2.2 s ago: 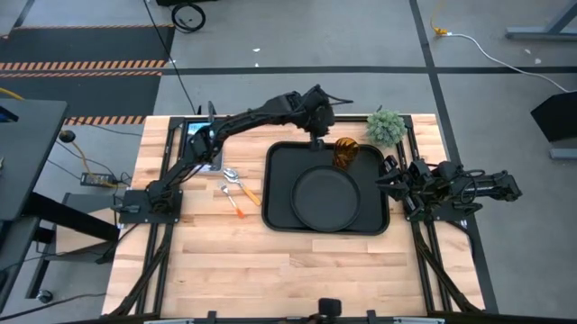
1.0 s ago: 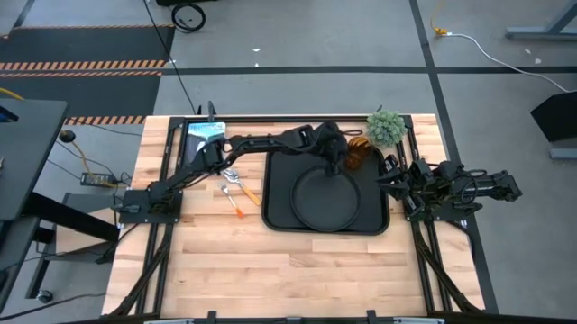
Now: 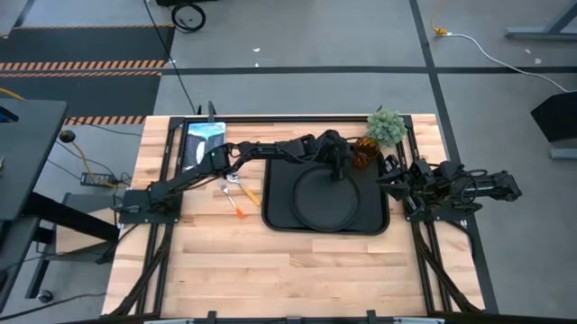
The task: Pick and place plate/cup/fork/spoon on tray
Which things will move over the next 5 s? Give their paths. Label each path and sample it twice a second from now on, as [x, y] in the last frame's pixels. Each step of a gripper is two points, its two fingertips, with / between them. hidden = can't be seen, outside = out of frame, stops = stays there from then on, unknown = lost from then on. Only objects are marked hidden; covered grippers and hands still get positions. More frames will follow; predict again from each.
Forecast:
round black plate: [325, 198] [325, 198] [325, 198] [326, 198] [327, 198] [329, 198] [342, 198] [350, 198] stops
left gripper: [343, 174]/[348, 163] [333, 181]/[336, 171] [323, 188]/[324, 179] [314, 193]/[314, 184] [307, 198]/[308, 184] [299, 202]/[302, 184] [308, 204]/[311, 185] [315, 201]/[317, 184] [298, 200]/[302, 184] [268, 204]/[276, 189] [239, 207]/[250, 194]
right gripper: [377, 186]/[375, 182] [379, 190]/[377, 186] [382, 195]/[379, 189] [384, 198]/[381, 192] [387, 199]/[384, 193] [389, 200]/[386, 194] [389, 200]/[387, 194] [389, 200]/[387, 195] [389, 203]/[386, 197] [389, 207]/[386, 201] [389, 211]/[385, 205]

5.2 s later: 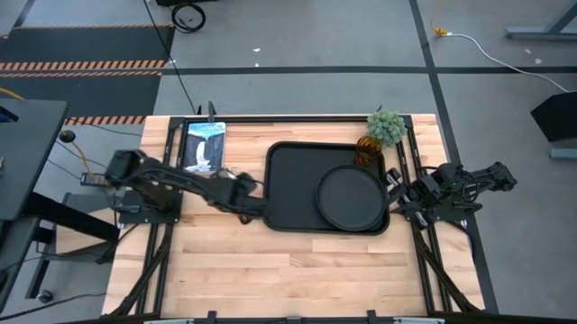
fork with orange handle: hidden hidden [232, 201] [230, 202] [233, 204] [259, 193] [288, 185] [302, 189] [303, 191] [298, 193] [298, 193]
left gripper: [227, 209]/[240, 195] [225, 207]/[239, 196] [223, 205]/[238, 197] [226, 205]/[234, 202] [230, 205]/[235, 204] [256, 198]/[260, 197] [284, 193]/[289, 193] [298, 196]/[302, 196] [298, 198]/[303, 198] [293, 200]/[298, 200] [289, 199]/[302, 200]

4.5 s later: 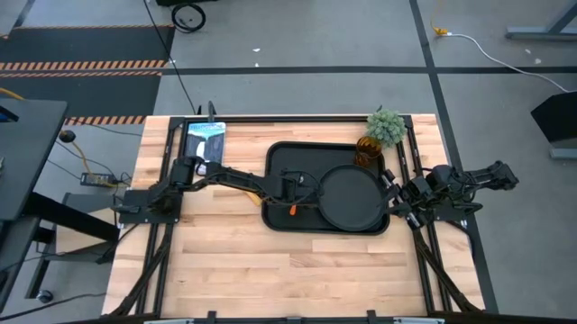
spoon with yellow-orange handle: [242, 186] [242, 186] [242, 186] [242, 186] hidden hidden hidden [259, 183] [278, 183] [284, 188] [286, 189]
left gripper: [293, 200]/[298, 200] [289, 199]/[302, 200] [266, 200]/[280, 199] [235, 200]/[250, 193] [238, 197]/[251, 190] [240, 195]/[252, 186] [243, 192]/[249, 190] [255, 192]/[260, 191] [274, 192]/[279, 192] [280, 196]/[285, 196] [280, 196]/[287, 196]

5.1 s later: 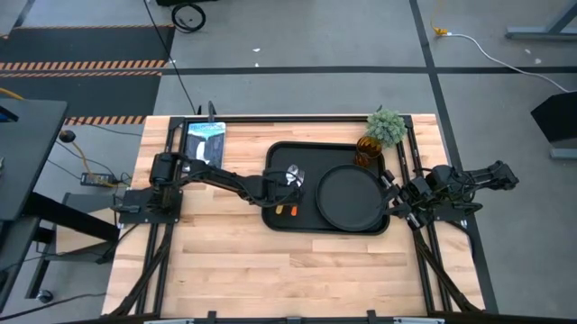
left gripper: [279, 195]/[289, 197] [287, 198]/[300, 190] [325, 193]/[328, 178] [307, 181]/[312, 167] [288, 181]/[295, 162] [290, 185]/[294, 172] [299, 187]/[301, 177] [276, 202]/[279, 191] [242, 211]/[244, 201] [222, 215]/[226, 206] [216, 219]/[221, 210]
right gripper: [382, 213]/[378, 207] [382, 212]/[378, 206] [374, 184]/[374, 174] [371, 184]/[370, 176] [365, 185]/[364, 179] stops

